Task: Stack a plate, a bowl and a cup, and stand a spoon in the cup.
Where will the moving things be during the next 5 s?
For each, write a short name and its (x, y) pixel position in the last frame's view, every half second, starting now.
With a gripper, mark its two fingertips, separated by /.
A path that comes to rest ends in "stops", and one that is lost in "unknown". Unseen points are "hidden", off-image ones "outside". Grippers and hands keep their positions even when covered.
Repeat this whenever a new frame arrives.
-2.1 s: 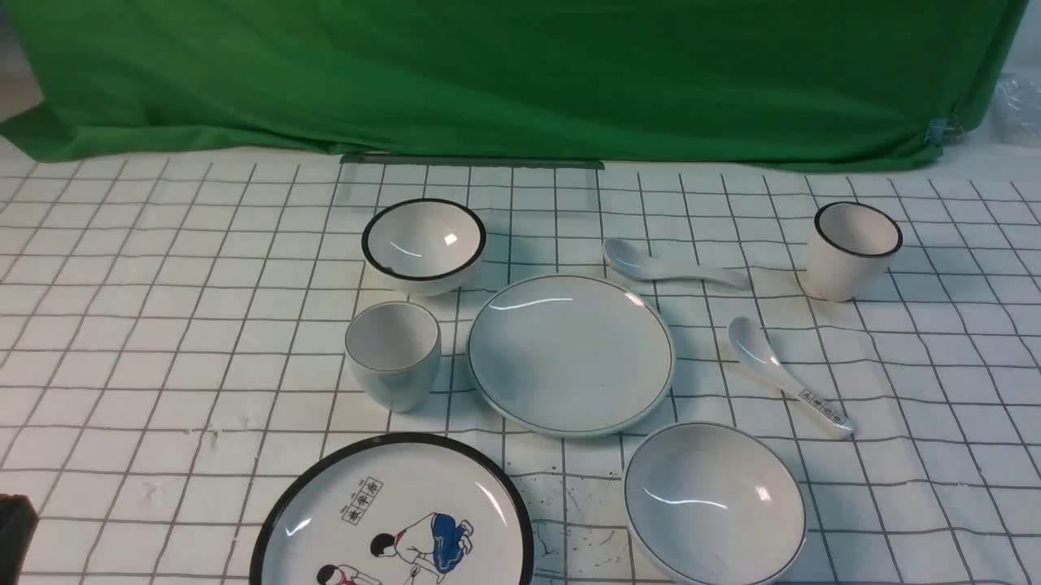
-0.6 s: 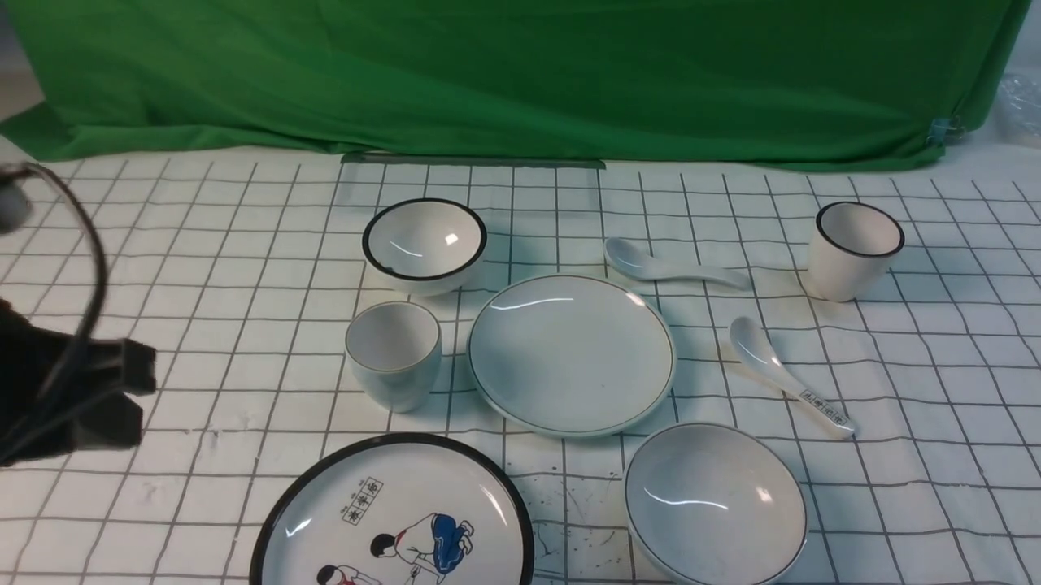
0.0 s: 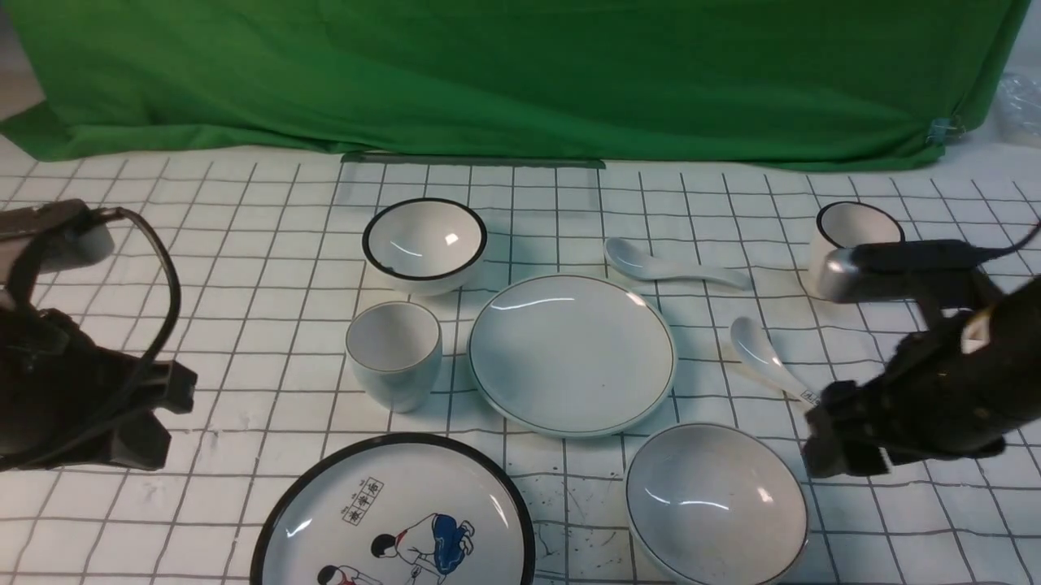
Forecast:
pale thin-rimmed bowl: (716, 505) (705, 496) (654, 437) (594, 366) (570, 338) stops
pale thin-rimmed cup: (392, 354) (392, 354) (392, 354) (392, 354) (392, 354) (392, 354) (406, 331) (498, 275) (572, 298) (570, 307) (569, 310)
robot's left gripper: (153, 445)/(154, 445) (147, 436)/(149, 436) (150, 422)/(151, 422) (155, 426)/(155, 426) (270, 342)/(270, 342) (346, 287)/(379, 290) (371, 338)/(386, 339) (491, 232)/(497, 233) (535, 302)/(541, 303) (514, 287)/(563, 296) (516, 117)/(542, 120)
robot's right gripper: (816, 460)/(888, 450) (764, 494)/(780, 491) (669, 290)/(678, 289) (624, 315)/(632, 314) (636, 291)/(674, 284) (798, 150)/(811, 145) (831, 168)/(850, 160) (828, 164)/(850, 155) (814, 151)/(845, 138) (735, 179)/(795, 146) (696, 284)/(731, 244)

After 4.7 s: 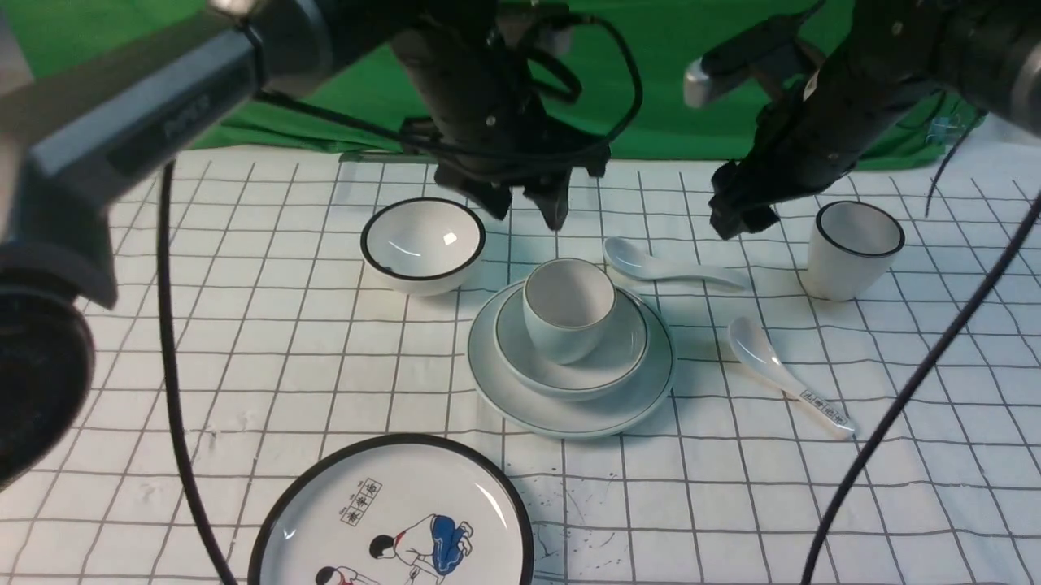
plain pale ceramic spoon: (669, 265) (684, 250) (700, 236) (716, 221) (635, 281) (613, 318) (605, 319) stops
robot's left gripper: (513, 207)/(561, 215) (512, 81)/(534, 84) (543, 82)/(566, 83) (506, 41)/(531, 44) (393, 35)/(419, 43) (310, 111)/(336, 121) (313, 102)/(339, 112) (316, 96)/(342, 106) (317, 96)/(343, 106) (197, 84)/(229, 92) (100, 357)/(127, 363)
robot's right gripper: (721, 226)/(771, 193) (690, 283)/(722, 242) (691, 289)/(705, 272) (734, 250)/(739, 245) (652, 296)/(659, 291) (633, 363)/(640, 358) (620, 331)/(627, 326) (608, 336)/(624, 325) (629, 233)/(654, 218) (977, 7)/(981, 5) outside

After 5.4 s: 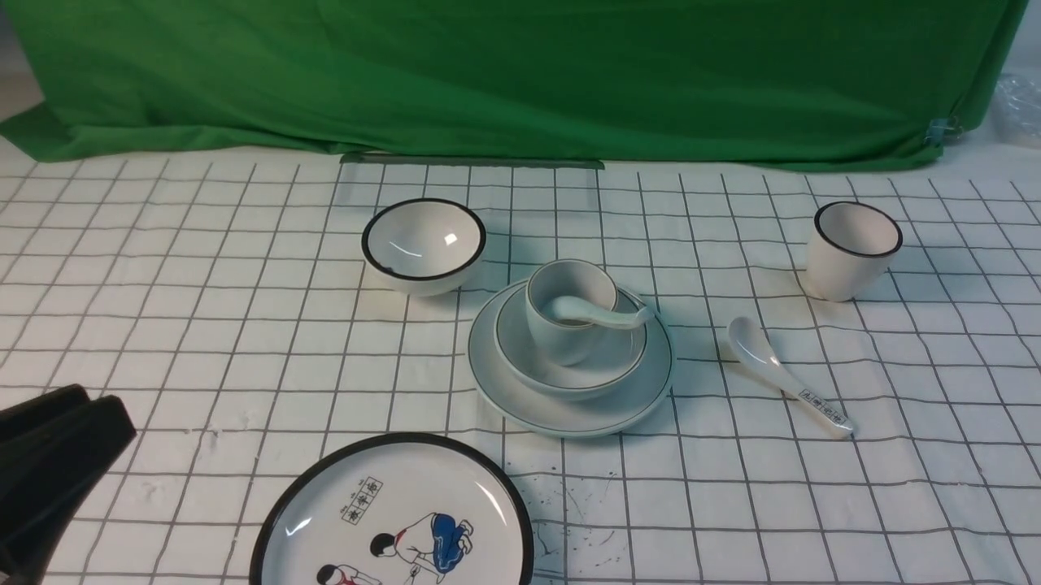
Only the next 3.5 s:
robot's left gripper: (85, 406)/(111, 413) (83, 405)/(112, 413) outside/(23, 445) outside/(18, 512) outside/(17, 511) stops

